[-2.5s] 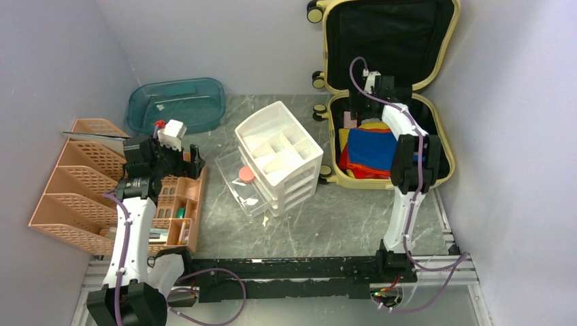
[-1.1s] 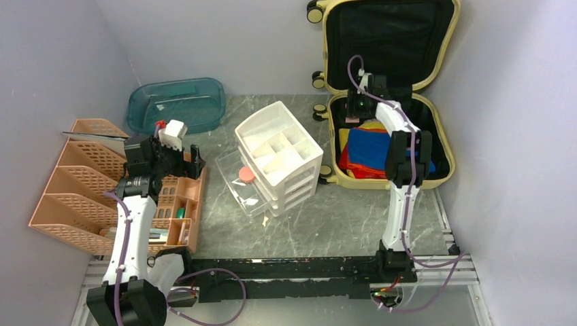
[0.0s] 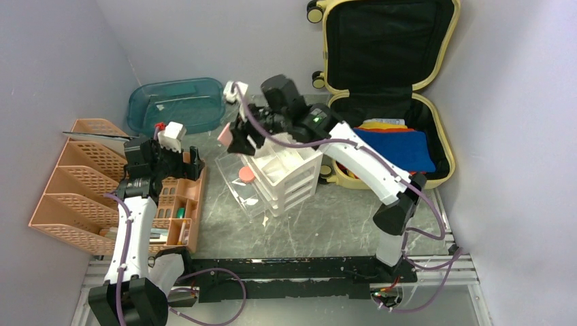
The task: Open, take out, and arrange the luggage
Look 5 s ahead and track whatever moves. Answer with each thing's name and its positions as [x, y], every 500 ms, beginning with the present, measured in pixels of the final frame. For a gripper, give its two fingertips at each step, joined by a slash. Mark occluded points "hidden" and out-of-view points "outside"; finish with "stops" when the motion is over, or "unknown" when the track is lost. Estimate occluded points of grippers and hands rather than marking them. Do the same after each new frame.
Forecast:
pink square compact: [226, 137] hidden hidden hidden hidden [260, 184] [260, 184] [260, 184] [260, 184] hidden hidden
clear plastic drawer: [243, 182] hidden hidden hidden [252, 180] [252, 180] [256, 180] [257, 180] [257, 180] hidden hidden
robot's left gripper: [179, 156]/[203, 163] [178, 156]/[203, 163] [178, 156]/[203, 163] [178, 156]/[203, 163] [179, 156]/[203, 163] [196, 160]/[217, 170] [219, 163]/[237, 179] [224, 167]/[238, 187] [227, 175]/[238, 193] [238, 175]/[248, 190] [248, 164]/[261, 177]
robot's right gripper: [229, 148]/[235, 133] [235, 193]/[240, 179] [239, 196]/[245, 181] [238, 192]/[246, 177] [238, 194]/[249, 174] [259, 112]/[278, 96] [326, 98]/[343, 95] [318, 114]/[330, 112] [312, 123]/[320, 122] [306, 130]/[313, 128] [302, 135]/[308, 135]

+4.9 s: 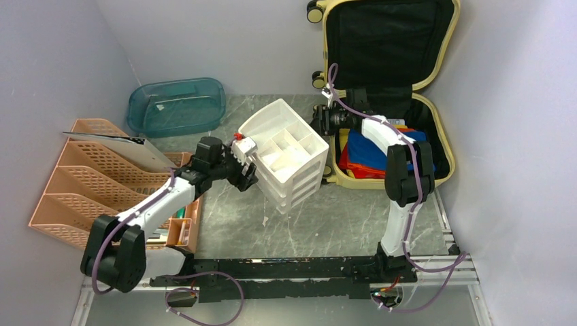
white drawer organizer: [284, 154] [285, 153] [284, 152] [289, 147] [292, 143] [288, 143] [275, 143] [273, 142] [279, 140] [283, 138] [286, 137]
robot's left gripper: [245, 165]/[258, 180] [247, 160]/[263, 173] [235, 160]/[253, 174] [243, 150]/[260, 162] [247, 150]/[263, 162] [249, 151]/[265, 161] [227, 150]/[246, 160] [224, 146]/[244, 155] [226, 142]/[246, 151] stops
robot's right gripper: [302, 135]/[308, 134] [297, 137]/[303, 137] [287, 142]/[293, 141] [304, 133]/[311, 132] [306, 132]/[313, 130] [303, 132]/[309, 130] [282, 129]/[288, 126] [285, 129]/[292, 126] [292, 128]/[304, 126] [299, 128]/[308, 129] [304, 127]/[313, 128]

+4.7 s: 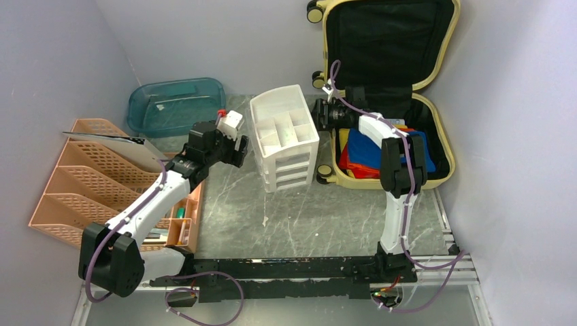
white drawer organizer: [285, 138] [288, 136] [290, 134] [293, 132] [285, 133] [276, 134] stops
robot's left gripper: [227, 141]/[247, 151] [233, 139]/[252, 149] [242, 136]/[260, 145] [249, 137]/[266, 145] [247, 134]/[265, 143] [235, 133]/[254, 143] [224, 139]/[244, 149] [222, 143]/[242, 153] [224, 150]/[243, 159] [230, 154]/[248, 163] [234, 158]/[251, 165]
robot's right gripper: [300, 128]/[308, 129] [311, 125]/[319, 125] [312, 125]/[322, 125] [321, 122]/[331, 123] [313, 122]/[320, 122] [296, 135]/[301, 134] [286, 138]/[287, 138] [290, 137]/[293, 138] [299, 131]/[305, 131] [288, 147]/[290, 147] [285, 147]/[287, 147]

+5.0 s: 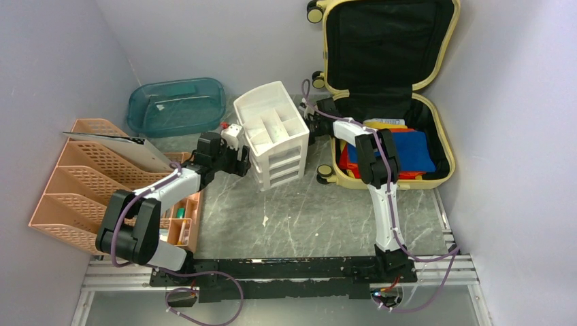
clear plastic drawer: hidden hidden hidden [260, 163] [258, 164] [254, 165] [252, 165] [251, 165] stops
robot's left gripper: [234, 158]/[251, 165] [228, 156]/[246, 162] [226, 157]/[245, 162] [224, 158]/[243, 162] [222, 158]/[241, 163] [218, 163]/[237, 170] [214, 169]/[233, 177] [215, 154]/[235, 161] [217, 161]/[236, 166] [212, 161]/[233, 168] [206, 139]/[230, 147]
robot's right gripper: [285, 147]/[287, 147] [286, 148]/[289, 148] [294, 114]/[303, 111] [287, 99]/[301, 90] [289, 105]/[303, 95] [288, 106]/[303, 96] [289, 106]/[303, 96] [289, 108]/[303, 98] [288, 111]/[302, 101] [288, 111]/[302, 101] [313, 92]/[337, 76]

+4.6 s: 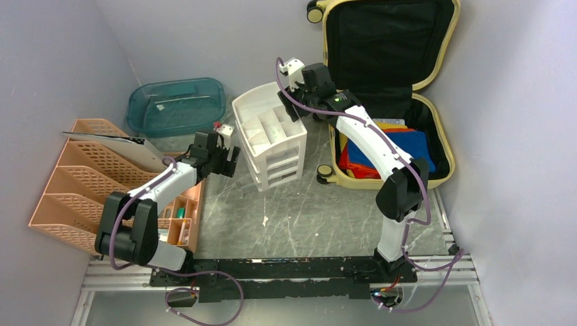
robot's left gripper: [213, 161]/[233, 168] [204, 138]/[228, 146] [192, 153]/[216, 166] [190, 158]/[213, 171] [188, 161]/[211, 173] stops
robot's right gripper: [288, 111]/[302, 101] [325, 85]/[351, 71] [352, 115]/[375, 109] [360, 129]/[381, 125] [357, 128]/[368, 126] [368, 110]/[388, 99] [382, 127]/[397, 110] [381, 132]/[392, 114] [382, 128]/[387, 119] [381, 125]/[384, 120] [383, 106]/[384, 104]

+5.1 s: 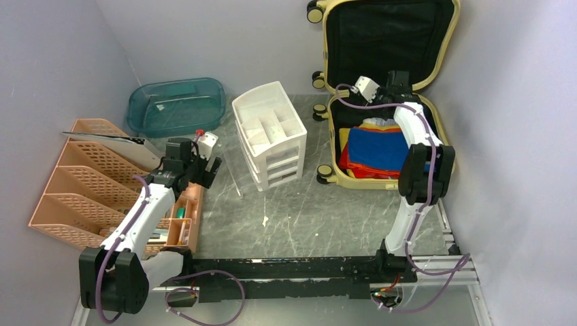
white spray bottle: [384, 122] hidden hidden hidden hidden [341, 64] [283, 109] [271, 129] [265, 129] [260, 133] [256, 135]
robot's left gripper: [188, 164]/[211, 175] [187, 164]/[210, 175] [185, 164]/[209, 174] [185, 164]/[208, 174] [180, 126]/[206, 140] [215, 108]/[234, 124] [240, 114]/[251, 131] [252, 126]/[260, 143] [259, 131]/[268, 146] [264, 137]/[271, 147] [264, 142]/[268, 148]
robot's right gripper: [380, 113]/[386, 104] [378, 130]/[381, 115] [380, 129]/[381, 119] [378, 122]/[379, 113] [372, 96]/[377, 87] [340, 52]/[343, 46] [279, 109]/[274, 103] [267, 128]/[263, 124] [260, 127]/[258, 123] [256, 129]/[254, 126] [257, 129]/[254, 119]

